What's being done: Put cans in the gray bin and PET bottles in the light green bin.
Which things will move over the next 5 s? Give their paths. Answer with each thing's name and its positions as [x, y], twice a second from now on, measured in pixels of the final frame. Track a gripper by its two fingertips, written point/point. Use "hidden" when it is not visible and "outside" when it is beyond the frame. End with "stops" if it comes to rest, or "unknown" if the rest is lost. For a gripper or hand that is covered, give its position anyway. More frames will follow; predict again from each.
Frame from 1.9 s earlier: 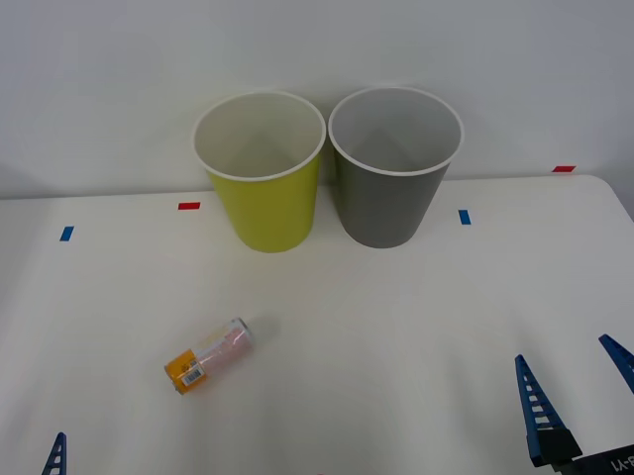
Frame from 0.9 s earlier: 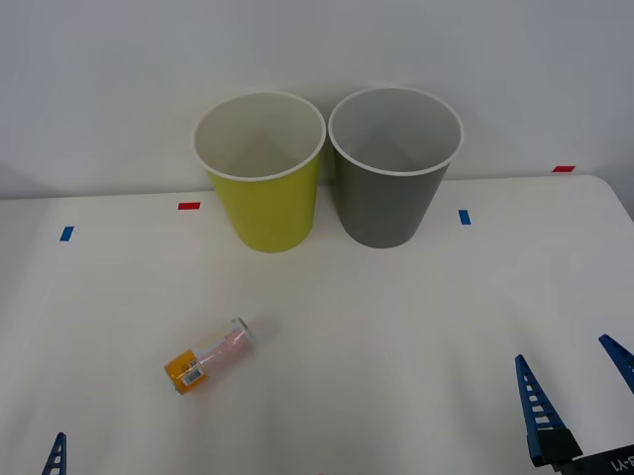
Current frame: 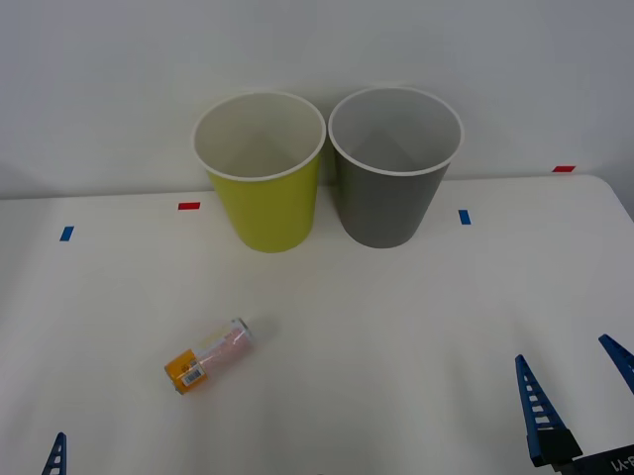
robot's left gripper: [57, 438]/outside [57, 438]/outside [57, 438]/outside [57, 438]/outside [57, 438]/outside [65, 452]/outside [106, 434]/[22, 417] [155, 416]/[91, 381] [172, 394]/[115, 350] [193, 394]/[145, 342] [203, 394]/[161, 338]

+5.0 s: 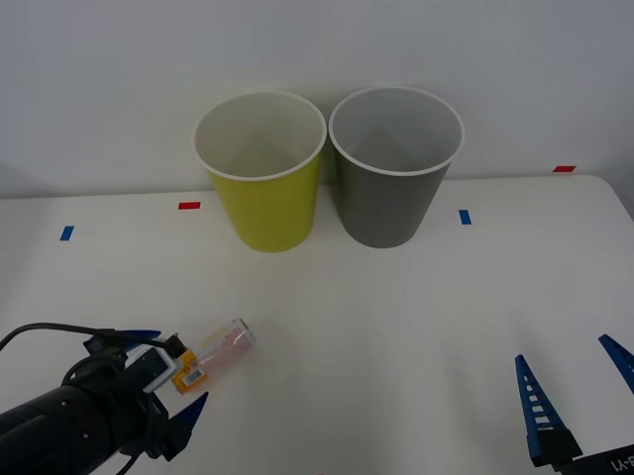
robot's left gripper: [203, 394]/[161, 338] [212, 389]/[176, 330] [221, 387]/[185, 328] [233, 382]/[199, 324] [237, 383]/[203, 330] [239, 378]/[206, 326] [242, 379]/[208, 330] [242, 377]/[207, 329] [243, 374]/[210, 328] [231, 355]/[224, 345] [236, 347]/[236, 347]

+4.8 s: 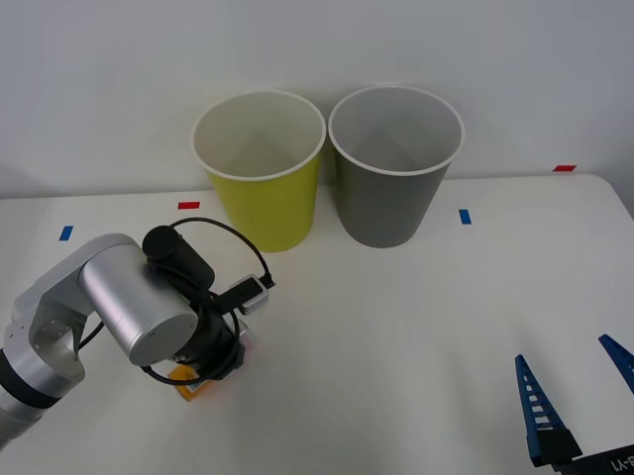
orange and pink drink can: [211, 360] [211, 329] [211, 298] [195, 226] [176, 148] [164, 73] [240, 38] [308, 10] [344, 9] [379, 8] [409, 15]
robot's left gripper: [232, 352]/[231, 351] [241, 329]/[240, 328] [235, 291]/[235, 290] [209, 226]/[208, 225] [177, 129]/[176, 128] [186, 45]/[185, 44] outside outside outside outside outside

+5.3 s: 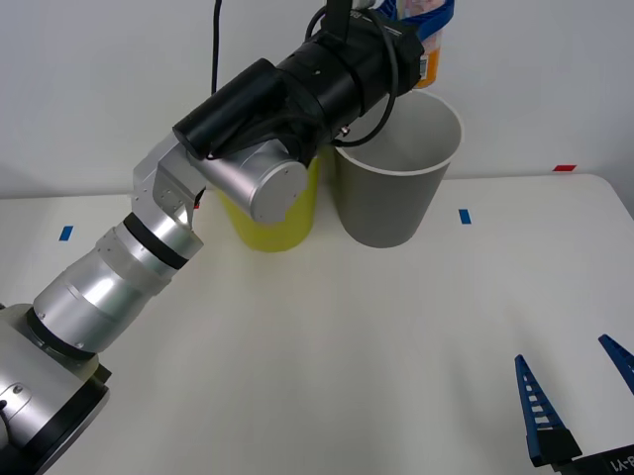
robot's left gripper: outside [437, 10]/[436, 9] [417, 15]/[416, 14] [436, 22]/[400, 9] [455, 28]/[385, 3] [466, 22]/outside [346, 24]/outside [259, 41]/[180, 6] [187, 96]/[104, 66] [143, 157]/[58, 132] [128, 231]/[42, 208]

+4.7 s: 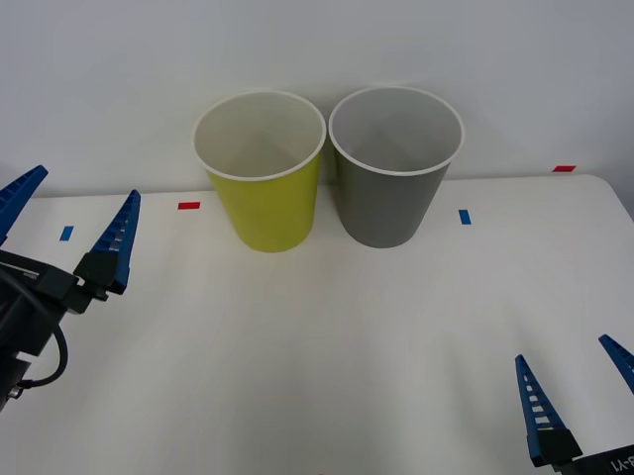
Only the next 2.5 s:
robot's left gripper: [131, 197]/[46, 175] [126, 281]/[46, 262] [107, 346]/[25, 339] [81, 398]/outside [81, 425]/outside [82, 426]/outside

